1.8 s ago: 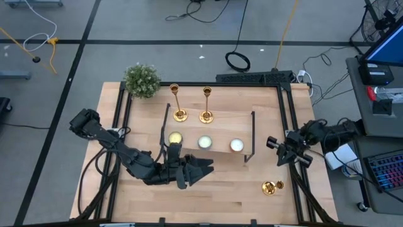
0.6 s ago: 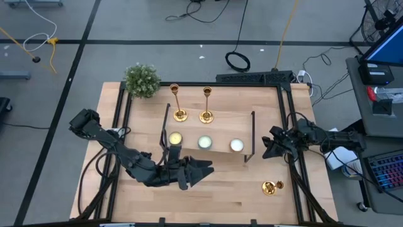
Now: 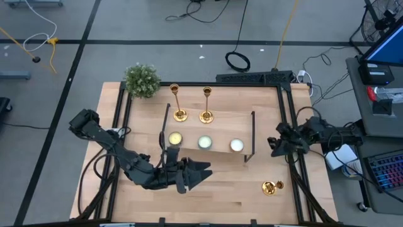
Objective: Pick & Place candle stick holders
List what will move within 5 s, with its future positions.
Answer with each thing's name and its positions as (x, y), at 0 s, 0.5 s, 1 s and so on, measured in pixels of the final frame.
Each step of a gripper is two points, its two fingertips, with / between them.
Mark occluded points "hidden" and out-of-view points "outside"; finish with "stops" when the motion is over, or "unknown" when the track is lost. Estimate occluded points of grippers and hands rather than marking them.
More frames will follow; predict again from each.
robot's left gripper: (211, 164)/(212, 172) (210, 166)/(211, 176) (211, 180)/(211, 194) (210, 191)/(207, 208) (211, 189)/(209, 206) (211, 190)/(208, 206) (211, 190)/(208, 206) (212, 187)/(210, 203) stops
robot's right gripper: (272, 156)/(272, 156) (268, 158)/(268, 158) (273, 147)/(273, 147) (276, 156)/(276, 156) (262, 167)/(262, 167) (273, 170)/(273, 170) (286, 179)/(286, 179) (294, 192)/(294, 192) (303, 209)/(301, 209) (290, 205)/(281, 199) (268, 213)/(261, 202)

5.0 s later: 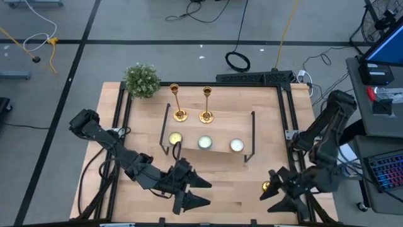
short gold candlestick holder: (272, 187) (272, 187) (272, 187) (272, 187) (272, 187) (272, 187) (272, 187) (272, 187) (271, 191) (267, 197) (251, 206)
robot's left gripper: (212, 187)/(210, 203) (212, 187)/(210, 203) (210, 187)/(208, 205) (210, 187)/(208, 205) (208, 190)/(206, 209) (207, 193)/(204, 212) (207, 193)/(204, 212) (206, 193)/(204, 212) (206, 193)/(204, 212) (206, 193)/(204, 213) (197, 189)/(199, 210)
robot's right gripper: (268, 213)/(261, 202) (282, 202)/(283, 193) (289, 192)/(295, 186) (285, 197)/(292, 192) (278, 193)/(286, 187) (276, 190)/(284, 185) (275, 191)/(282, 185) (277, 192)/(284, 186) (277, 190)/(282, 186) (276, 198)/(281, 194) (264, 205)/(266, 201)

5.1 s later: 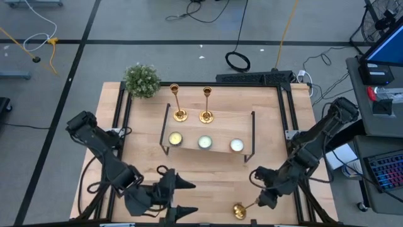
short gold candlestick holder: (246, 207) (230, 209) (225, 204) (223, 202) (223, 202) (223, 202) (223, 202) (222, 202) (218, 203) (217, 194) (218, 179)
robot's left gripper: (196, 187)/(198, 209) (200, 186)/(204, 209) (218, 187)/(220, 210) (222, 193)/(224, 215) (222, 193)/(225, 214) (219, 193)/(223, 214) (220, 197)/(222, 211) (220, 205)/(220, 206) (216, 211)/(216, 212) (211, 201)/(211, 201) (220, 180)/(220, 181)
robot's right gripper: (260, 206)/(263, 202) (248, 206)/(249, 202) (243, 202)/(244, 198) (242, 201)/(242, 197) (241, 200)/(241, 197) (241, 200)/(241, 197) (241, 201)/(241, 197) (241, 200)/(241, 197) (236, 198)/(235, 194) (229, 186)/(227, 179) (233, 170)/(228, 159)

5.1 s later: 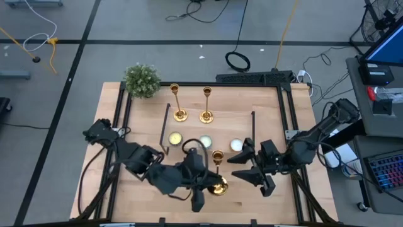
short gold candlestick holder: (218, 176) (223, 175) (225, 176) (227, 174) (228, 173) (227, 172) (227, 158) (237, 123) (237, 111) stops
robot's left gripper: (222, 178)/(222, 179) (227, 177)/(227, 178) (229, 179)/(229, 180) (233, 175)/(233, 176) (232, 175)/(232, 176) (232, 174)/(232, 177) (205, 149)/(210, 164) (178, 158)/(186, 174) (178, 171)/(187, 184) stops
robot's right gripper: (231, 172)/(227, 161) (229, 176)/(224, 165) (227, 172)/(223, 162) (227, 173)/(223, 162) (225, 171)/(223, 165) (224, 168)/(224, 167) (225, 160)/(224, 160) (238, 116)/(238, 116) (235, 105)/(236, 105) (238, 108)/(238, 108) (239, 108)/(239, 108)

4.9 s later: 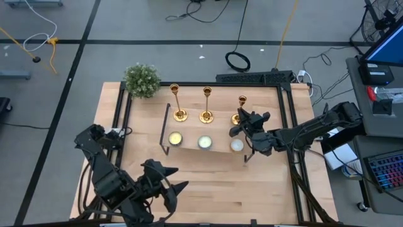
robot's left gripper: (179, 169)/(189, 182) (179, 169)/(189, 182) (180, 169)/(190, 181) (180, 168)/(189, 181) (180, 168)/(189, 181) (180, 169)/(190, 181) (182, 170)/(191, 183) (182, 170)/(191, 183) (181, 173)/(191, 187) (177, 161)/(188, 173) (176, 145)/(188, 154)
robot's right gripper: (239, 108)/(239, 108) (239, 109)/(240, 108) (239, 109)/(240, 109) (238, 109)/(239, 109) (237, 110)/(238, 110) (235, 111)/(238, 110) (234, 114)/(238, 112) (240, 112)/(244, 110) (247, 115)/(251, 113) (255, 133)/(256, 131) (242, 167)/(242, 167)

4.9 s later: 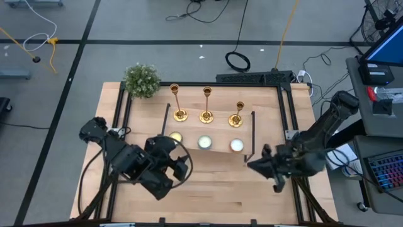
robot's left gripper: (177, 147)/(189, 156) (176, 136)/(189, 145) (176, 122)/(188, 127) (180, 116)/(182, 117) (181, 117)/(181, 118) (181, 117)/(182, 117) (181, 115)/(182, 115) stops
robot's right gripper: (248, 163)/(248, 163) (225, 153)/(225, 153) (225, 135)/(225, 135) (233, 137)/(233, 137) (235, 137)/(235, 137) (237, 135)/(237, 135) (238, 128)/(238, 128) (237, 123)/(237, 123) (237, 120)/(237, 120) (236, 117)/(236, 117) (236, 116)/(236, 116)

